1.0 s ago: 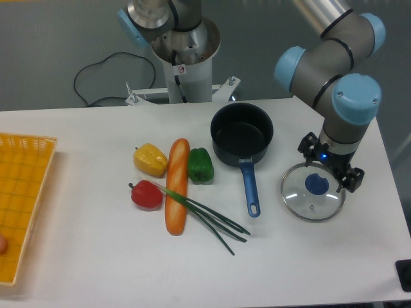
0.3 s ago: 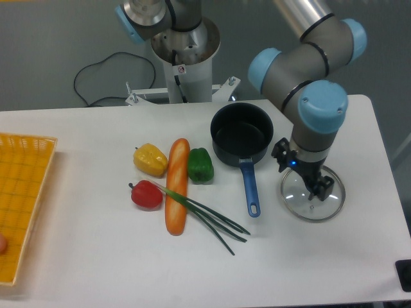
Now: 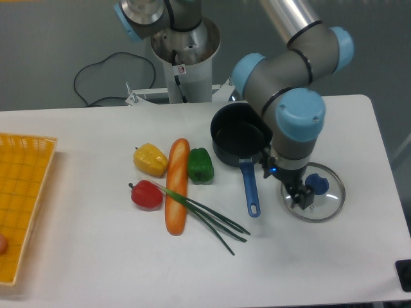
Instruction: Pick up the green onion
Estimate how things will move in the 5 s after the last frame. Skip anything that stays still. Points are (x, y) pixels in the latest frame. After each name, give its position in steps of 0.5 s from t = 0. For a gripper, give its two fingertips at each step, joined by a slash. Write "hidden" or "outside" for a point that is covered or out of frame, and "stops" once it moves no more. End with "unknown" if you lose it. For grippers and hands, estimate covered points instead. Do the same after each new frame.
green onion: (203, 212) (203, 212) (203, 212) (203, 212) (203, 212) (203, 212) (203, 212) (203, 212) (203, 212) (202, 208) (200, 200)
red bell pepper: (146, 194) (146, 194) (146, 194) (146, 194) (146, 194) (146, 194) (146, 194) (146, 194) (146, 194) (146, 198) (145, 206)
gripper: (297, 201)/(270, 175) (266, 216)/(243, 187) (230, 225)/(213, 196) (213, 224)/(198, 194) (194, 206)/(182, 177) (179, 205)/(170, 175) (178, 207)/(170, 179) (176, 206)/(167, 178) (173, 206)/(165, 180) (172, 205)/(166, 183) (172, 202)/(167, 187)

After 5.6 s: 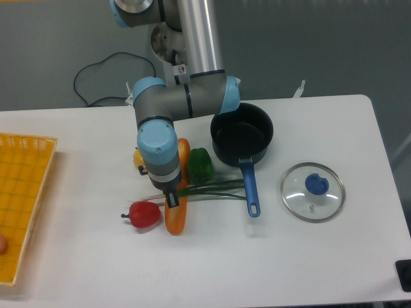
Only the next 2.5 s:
green onion: (198, 191) (200, 189) (204, 188) (209, 188) (214, 190) (219, 191)
gripper: (171, 199)/(168, 191) (173, 199)/(171, 192) (177, 196)/(174, 190) (184, 198)/(181, 191) (200, 204)/(195, 197) (227, 195)/(220, 188)

